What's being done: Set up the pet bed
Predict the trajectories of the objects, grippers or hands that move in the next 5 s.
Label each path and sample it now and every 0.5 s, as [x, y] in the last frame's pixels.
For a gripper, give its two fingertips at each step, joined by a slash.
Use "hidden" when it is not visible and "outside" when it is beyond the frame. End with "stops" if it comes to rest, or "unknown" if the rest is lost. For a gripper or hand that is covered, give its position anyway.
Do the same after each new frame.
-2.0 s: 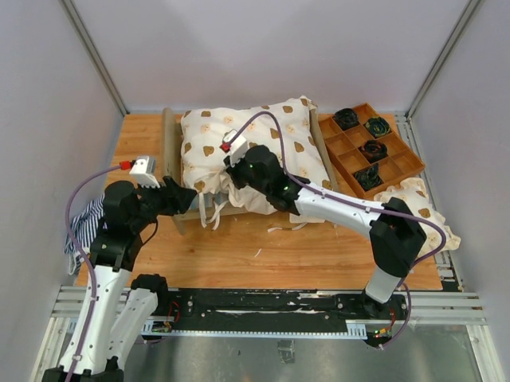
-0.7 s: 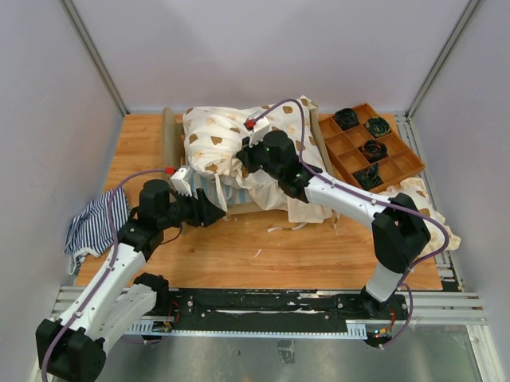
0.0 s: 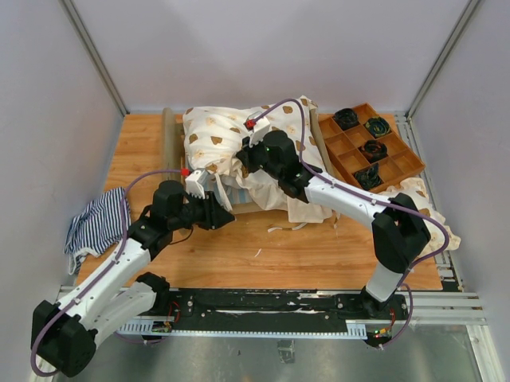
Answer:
robot's left gripper: [230, 216]/[234, 217] [212, 195]/[212, 195] [188, 175]/[188, 175] [180, 168]/[180, 168] [185, 182]/[198, 185] [206, 184]/[220, 191] [193, 182]/[193, 182] [187, 191]/[187, 191] [188, 195]/[188, 195] stops
robot's right gripper: [238, 154]/[238, 154] [238, 153]/[238, 153] [240, 151]/[240, 151] [240, 151]/[240, 151] [239, 152]/[239, 152] [238, 152]/[238, 152] [234, 156]/[234, 156] [235, 169]/[242, 162] [209, 223]/[212, 210] [201, 232]/[201, 221] [194, 234]/[195, 234]

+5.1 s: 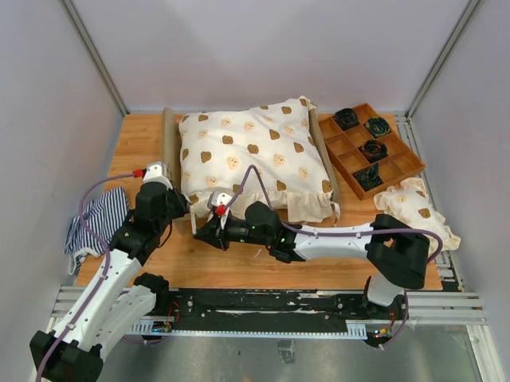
robot's left gripper: [185, 197]/[185, 197] [185, 197]/[185, 197] [185, 196]/[185, 196] [185, 196]/[185, 196] [186, 196]/[186, 196] [186, 196]/[186, 196] [186, 196]/[186, 196] [178, 195]/[192, 191] [156, 188]/[174, 182] [161, 184]/[169, 181] [171, 161]/[176, 160]
robot's right gripper: [193, 237]/[194, 235] [190, 231]/[191, 230] [186, 219]/[187, 215] [213, 214]/[222, 205] [211, 203]/[218, 195] [206, 211]/[206, 211] [220, 219]/[225, 215] [226, 210]/[234, 200] [228, 210]/[237, 200] [230, 210]/[238, 201] [232, 213]/[239, 204]

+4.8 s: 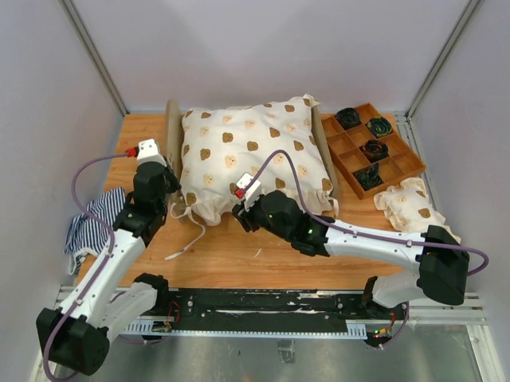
large bear-print cushion with ties: [253, 158] [256, 152] [255, 154] [256, 153] [257, 151] stops
wooden pet bed frame: [249, 159] [253, 154] [252, 156] [252, 156] [251, 157] [251, 157] [252, 156] [253, 152] stops
robot's left gripper: [168, 172]/[173, 171] [172, 160]/[177, 159] [171, 166]/[176, 165] [170, 164]/[175, 162] [169, 162]/[174, 161] [169, 162]/[173, 160] [168, 159]/[172, 158] [171, 158]/[176, 157] [172, 155]/[177, 154] [156, 164]/[174, 156] [181, 212]/[195, 204]
robot's right gripper: [232, 212]/[240, 203] [225, 215]/[232, 208] [224, 236]/[229, 228] [205, 223]/[212, 214] [192, 214]/[202, 203] [188, 208]/[193, 202] [199, 218]/[199, 218] [208, 238]/[208, 237] [216, 243]/[216, 243] [197, 235]/[197, 235] [195, 242]/[195, 242]

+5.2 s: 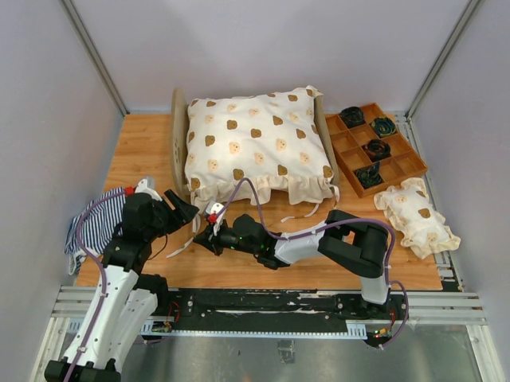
robot's left gripper: [184, 216]/[197, 208] [191, 224]/[200, 216] [195, 215]/[195, 215] [198, 199]/[198, 199] [199, 199]/[199, 199] [197, 197]/[197, 197] [196, 204]/[196, 204] [194, 205]/[194, 205] [193, 205]/[193, 205] [191, 207]/[191, 207] [186, 214]/[186, 214]
robot's right gripper: [193, 240]/[193, 240] [193, 237]/[193, 237] [193, 247]/[195, 238] [194, 237]/[195, 236] [180, 226]/[180, 226] [195, 240]/[195, 240] [205, 254]/[201, 248] [215, 257]/[209, 252] [209, 250]/[208, 250] [211, 250]/[211, 250] [208, 226]/[208, 226]

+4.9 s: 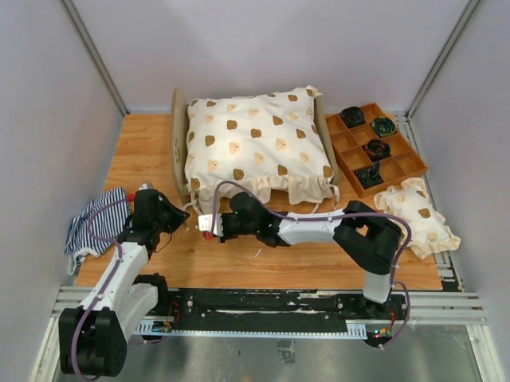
robot's left gripper: [187, 214]/[187, 214] [187, 231]/[189, 229] [183, 224]/[188, 219] [182, 211]/[187, 206] [178, 199]/[184, 197] [177, 200]/[182, 195] [178, 202]/[184, 194] [179, 199]/[183, 190] [180, 194]/[182, 189] [175, 186]/[175, 186] [169, 182]/[169, 182]
robot's right gripper: [209, 229]/[209, 229] [202, 204]/[202, 204] [207, 208]/[207, 208] [210, 206]/[210, 205] [204, 201]/[204, 201] [201, 196]/[201, 196] [200, 192]/[200, 192] [195, 193]/[195, 192] [193, 195]/[193, 195] [199, 211]/[202, 203] [198, 218]/[207, 212]

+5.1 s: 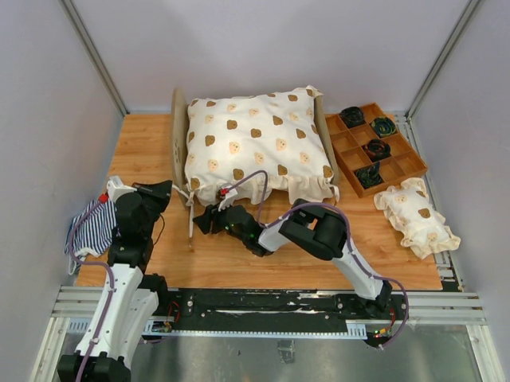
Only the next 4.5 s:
robot's left gripper: [169, 181]/[169, 181] [169, 182]/[169, 182] [167, 181]/[167, 181] [150, 167]/[150, 167] [135, 152]/[135, 152] [146, 153]/[147, 153] [148, 144]/[148, 144] [135, 165]/[141, 159] [151, 190]/[163, 180] [140, 182]/[159, 173]
robot's right gripper: [194, 219]/[204, 215] [186, 214]/[191, 212] [184, 210]/[184, 210] [196, 218]/[196, 218] [204, 211]/[204, 211] [207, 209]/[207, 209] [207, 210]/[208, 210] [209, 216]/[214, 215] [223, 214]/[233, 208] [266, 193]/[279, 186]

